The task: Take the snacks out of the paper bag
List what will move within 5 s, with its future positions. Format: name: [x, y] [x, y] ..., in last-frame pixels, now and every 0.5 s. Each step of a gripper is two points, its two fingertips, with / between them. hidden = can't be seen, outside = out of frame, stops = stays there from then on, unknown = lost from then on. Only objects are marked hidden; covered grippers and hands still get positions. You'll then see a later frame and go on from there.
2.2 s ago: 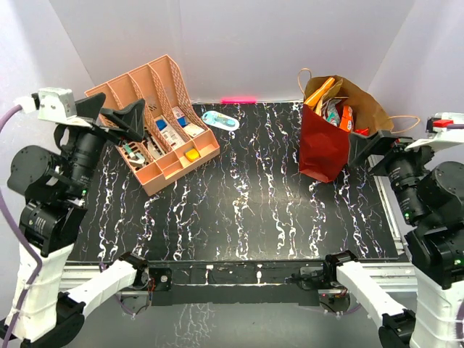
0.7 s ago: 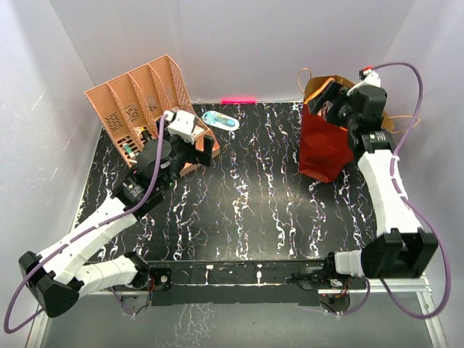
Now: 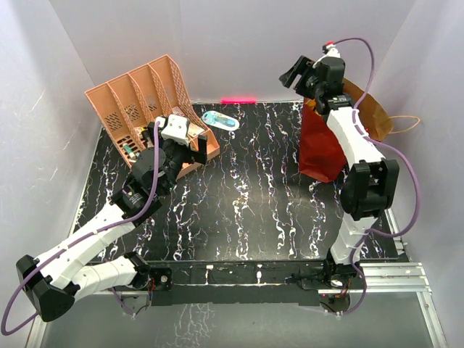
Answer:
red paper bag: [339, 127] [339, 127] [327, 130] [296, 135] [277, 138] [277, 137] [278, 137] [278, 139] [278, 142] [276, 144] [270, 147]
orange chip bag: [318, 96] [316, 96] [308, 105] [275, 121] [254, 130] [254, 130] [254, 130] [251, 134] [246, 139] [243, 140] [240, 133]
gold chip bag: hidden hidden [312, 112] [283, 123] [262, 130] [262, 130] [262, 130] [259, 136] [255, 142] [252, 143] [249, 137]
robot's left gripper: [176, 127]/[205, 135] [174, 127]/[204, 135] [173, 127]/[203, 135] [169, 128]/[199, 133] [169, 130]/[199, 133] [173, 131]/[202, 135] [183, 135]/[211, 140] [220, 137]/[242, 134] [210, 155]/[233, 145] [211, 152]/[231, 142] [223, 133]/[223, 133]
robot's right gripper: [283, 77]/[297, 84] [284, 76]/[292, 79] [289, 72]/[290, 72] [232, 135]/[234, 135] [264, 105]/[291, 105] [324, 87]/[351, 94] [317, 86]/[318, 86] [313, 95]/[313, 95] [312, 106]/[312, 106] [310, 109]/[310, 110] [311, 112]/[311, 112]

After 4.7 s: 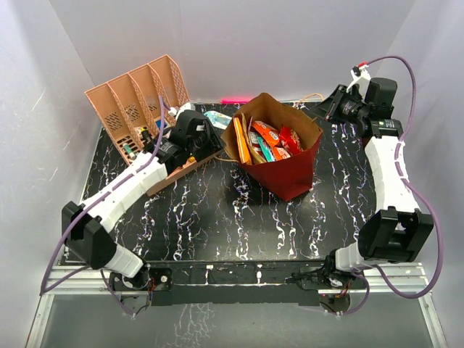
red paper bag: [275, 145] [266, 149] [223, 187] [183, 198] [196, 202] [202, 204] stops
orange chip bag: [241, 141] [239, 127] [202, 161] [171, 174] [192, 180] [204, 185] [204, 185] [204, 185] [200, 184] [199, 179] [204, 168]
gold chip bag: [251, 144] [248, 132] [212, 166] [180, 181] [202, 191] [214, 196] [215, 196] [213, 197] [212, 200] [211, 199] [206, 197]
robot's left gripper: [214, 150]/[224, 145] [221, 116]/[221, 116] [177, 149]/[177, 149] [148, 151]/[148, 151] [176, 156]/[176, 156] [183, 154]/[183, 154] [183, 154]/[183, 154] [183, 153]/[183, 153] [181, 152]/[181, 152] [172, 151]/[172, 151] [162, 153]/[162, 153]
robot's right gripper: [311, 109]/[311, 109] [307, 115]/[307, 115] [252, 163]/[253, 162] [222, 191]/[222, 190] [238, 204]/[243, 202] [250, 169]/[269, 153] [220, 187]/[216, 164] [209, 192]/[203, 177] [203, 188]/[198, 180] [194, 170]/[194, 169] [200, 152]/[200, 152]

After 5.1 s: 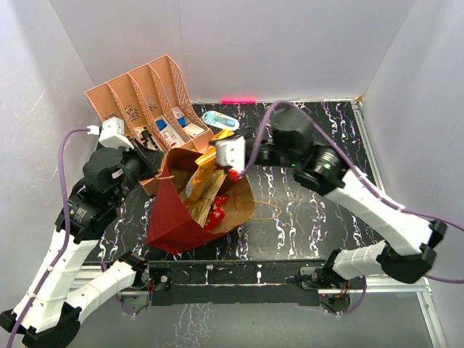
orange chip bag: [205, 165] [277, 122] [276, 104] [286, 107] [292, 113] [300, 158] stops
gold chip bag: [205, 196] [201, 194] [201, 194] [201, 194] [200, 194] [200, 195] [200, 195] [200, 195] [200, 195] [199, 196] [195, 196]
robot's right gripper: [208, 144]/[208, 143] [284, 82]/[285, 81] [292, 94]/[292, 94] [290, 85]/[291, 85] [304, 120]/[305, 119] [294, 168]/[298, 160] [269, 183]/[285, 171] [266, 170]/[281, 153] [225, 185]/[219, 162] [207, 188]/[202, 179] [193, 183]/[191, 180]

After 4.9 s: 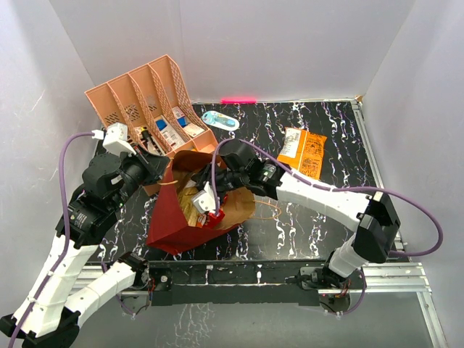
orange chip bag: [300, 159] [300, 159] [300, 159] [300, 159] [300, 159] [299, 159] [299, 159] [298, 161] [288, 167] [271, 178] [274, 179]
gold chip bag: [196, 198] [191, 185] [213, 166] [299, 133] [296, 106] [310, 111] [312, 104] [307, 110] [300, 137] [286, 171] [281, 176]
red Doritos bag: hidden hidden [188, 191] [180, 189] [178, 190] [178, 190] [178, 190] [176, 191] [175, 192] stops
robot's left gripper: [167, 158]/[167, 158] [166, 158]/[166, 158] [160, 158]/[160, 158] [159, 158]/[159, 158] [157, 159]/[157, 159] [160, 159]/[160, 159] [160, 160]/[160, 160] [158, 161]/[158, 161] [159, 162]/[159, 162] [155, 166]/[155, 166] [153, 166]/[153, 166]
robot's right gripper: [195, 185]/[191, 180] [184, 168]/[184, 168] [213, 124]/[213, 123] [298, 83]/[299, 82] [320, 92]/[320, 92] [328, 87]/[329, 87] [325, 81]/[325, 81] [318, 95]/[319, 95] [315, 133]/[315, 133] [264, 190]/[267, 188] [250, 194]/[266, 189]

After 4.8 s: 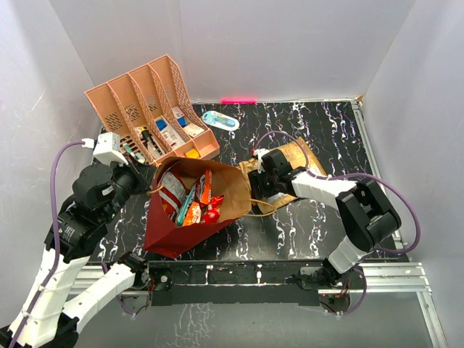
red paper bag: [196, 205] [195, 206] [195, 206] [196, 207] [198, 208] [195, 215] [194, 219] [194, 219] [193, 218] [192, 215] [191, 214]
orange chip bag: [274, 178] [274, 181] [273, 178] [285, 158] [289, 156] stops
gold chip bag: [281, 175] [280, 179] [279, 176] [292, 158] [295, 155] stops
red Doritos bag: [173, 194] [172, 194] [172, 194] [178, 193] [181, 194] [185, 198] stops
robot's left gripper: [154, 167]/[154, 167] [152, 165]/[152, 165] [155, 165]/[155, 165] [164, 166]/[164, 166] [172, 171]/[172, 171] [177, 165]/[177, 165] [176, 166]/[176, 166] [176, 166]/[176, 166] [175, 163]/[175, 163] [176, 162]/[176, 162] [172, 162]/[172, 162]
robot's right gripper: [253, 196]/[263, 192] [247, 167]/[263, 165] [265, 170]/[280, 174] [275, 152]/[292, 157] [232, 171]/[247, 154] [192, 248]/[201, 225] [203, 222]/[214, 197] [210, 212]/[203, 192] [192, 192]/[186, 175] [178, 185]/[173, 171] [177, 179]/[177, 178]

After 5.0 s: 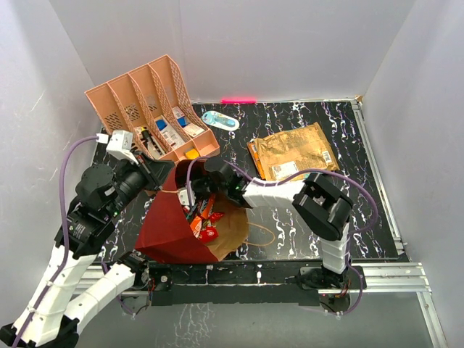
red Doritos bag: [186, 201] [187, 194] [206, 180] [256, 148] [265, 132] [277, 138] [282, 143] [284, 145] stops
robot's left gripper: [173, 162]/[173, 162] [160, 160]/[160, 160] [157, 159]/[157, 159] [157, 160]/[157, 160] [154, 161]/[154, 161] [153, 161]/[153, 161] [153, 162]/[153, 162] [154, 162]/[154, 162] [173, 161]/[173, 161] [182, 154]/[182, 154] [185, 152]/[185, 152]
robot's right gripper: [176, 179]/[176, 179] [185, 169]/[185, 168] [207, 145]/[207, 145] [279, 103]/[280, 103] [285, 123]/[285, 123] [289, 146]/[289, 146] [304, 147]/[306, 147] [315, 146]/[331, 148] [239, 167]/[252, 155] [210, 218]/[216, 203] [180, 231]/[187, 215]

